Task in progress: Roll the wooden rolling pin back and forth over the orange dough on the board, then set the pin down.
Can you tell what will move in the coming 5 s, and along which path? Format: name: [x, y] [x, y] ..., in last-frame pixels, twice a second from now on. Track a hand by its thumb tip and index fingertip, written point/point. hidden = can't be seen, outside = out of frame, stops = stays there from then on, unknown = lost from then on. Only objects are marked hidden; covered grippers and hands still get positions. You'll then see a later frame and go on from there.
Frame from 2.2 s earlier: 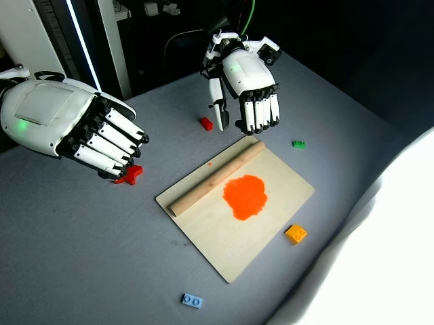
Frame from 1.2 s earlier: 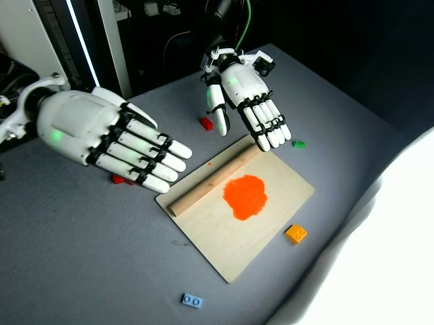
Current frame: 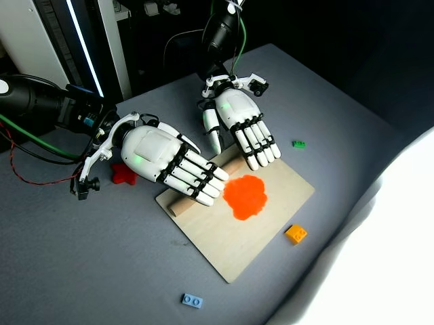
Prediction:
wooden rolling pin: [217, 178] [217, 178] [217, 178] [217, 178] [217, 178] [217, 178] [218, 180] [221, 184] [225, 188] [229, 192] [231, 195]
left robot hand: [200, 154]/[228, 177] [205, 159]/[233, 183] [211, 163]/[239, 187] [216, 164]/[243, 188] [217, 165]/[245, 190] [218, 168]/[245, 192] [219, 171]/[246, 197] [220, 176]/[247, 204] [222, 181]/[248, 210] [224, 187]/[249, 216] [226, 189]/[251, 220]
right robot hand: [218, 154]/[255, 170] [218, 158]/[254, 174] [217, 160]/[253, 177] [219, 162]/[253, 179] [220, 164]/[254, 181] [221, 167]/[256, 185] [223, 170]/[259, 188] [225, 172]/[262, 191] [227, 175]/[265, 194] [230, 179]/[268, 197] [232, 181]/[270, 200]

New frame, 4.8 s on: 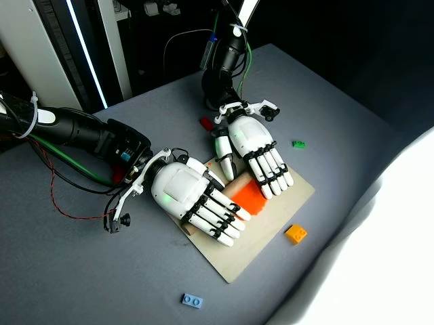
wooden rolling pin: [231, 194] [233, 196] [236, 199] [239, 202] [241, 204] [244, 208] [247, 212] [249, 215] [250, 217] [252, 220] [253, 221]
left robot hand: [225, 188]/[250, 218] [227, 190]/[252, 222] [229, 194]/[254, 226] [231, 198]/[256, 231] [233, 202]/[258, 236] [236, 207]/[260, 243] [238, 211]/[263, 249] [241, 213]/[266, 253] [242, 215]/[266, 254] stops
right robot hand: [231, 180]/[269, 198] [234, 183]/[272, 202] [236, 185]/[275, 204] [239, 188]/[278, 206] [241, 190]/[281, 209] [245, 195]/[285, 214] [247, 198]/[288, 218] [249, 200]/[289, 220] [251, 201]/[290, 221] [252, 203]/[290, 223] [254, 204]/[291, 224]

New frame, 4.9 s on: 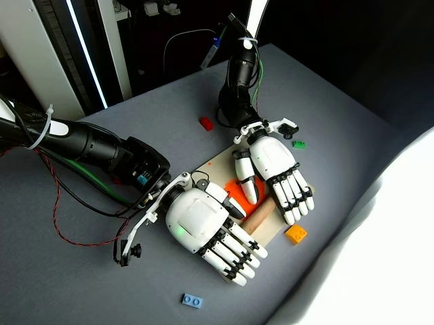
wooden rolling pin: [253, 221] [253, 221] [251, 220] [249, 219] [246, 216] [243, 214] [240, 212] [237, 210] [234, 207] [230, 204] [227, 200]
left robot hand: [245, 217]/[267, 256] [245, 216]/[267, 255] [242, 212]/[263, 250] [239, 208]/[259, 246] [236, 206]/[255, 243] [231, 202]/[250, 239] [227, 200]/[245, 236] [222, 199]/[242, 236] [220, 197]/[238, 234] [216, 195]/[234, 230] [213, 193]/[230, 228]
right robot hand: [254, 204]/[291, 224] [254, 203]/[291, 224] [252, 201]/[289, 222] [250, 198]/[287, 219] [247, 194]/[284, 215] [245, 188]/[282, 209] [243, 183]/[279, 205] [241, 179]/[275, 200] [237, 175]/[272, 197] [232, 171]/[266, 193] [229, 166]/[263, 189]

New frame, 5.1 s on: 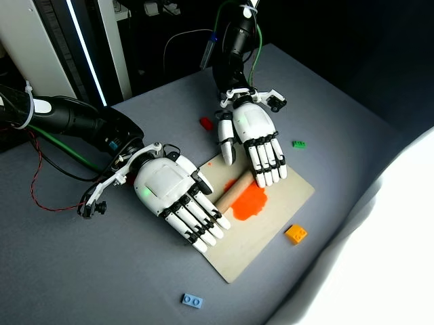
wooden rolling pin: [227, 200] [224, 196] [220, 193] [218, 191] [217, 189] [216, 188] stops
left robot hand: [212, 192]/[229, 227] [210, 192]/[227, 227] [207, 190]/[224, 225] [204, 188]/[222, 221] [203, 186]/[220, 220] [201, 185]/[218, 219] [200, 185]/[217, 219] [199, 185]/[216, 219] [198, 185]/[214, 220] [199, 187]/[215, 222] [199, 189]/[216, 224]
right robot hand: [229, 165]/[262, 188] [226, 162]/[258, 184] [224, 158]/[256, 180] [223, 154]/[253, 178] [222, 152]/[250, 176] [220, 151]/[249, 175] [220, 150]/[248, 174] [222, 151]/[250, 175] [223, 152]/[252, 176] [230, 152]/[262, 177] [237, 152]/[272, 178]

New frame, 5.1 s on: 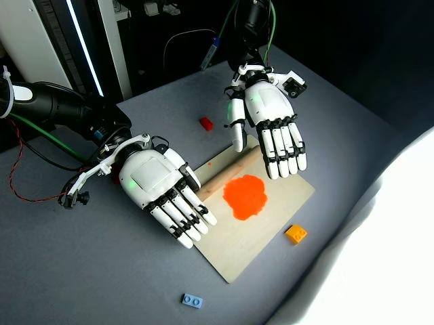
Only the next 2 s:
left robot hand: [199, 189]/[216, 224] [203, 187]/[222, 222] [198, 191]/[214, 234] [178, 211]/[178, 247] [178, 204]/[174, 236]
right robot hand: [239, 152]/[274, 179] [237, 143]/[273, 174] [221, 123]/[252, 159] [220, 116]/[244, 148] [222, 117]/[244, 131]

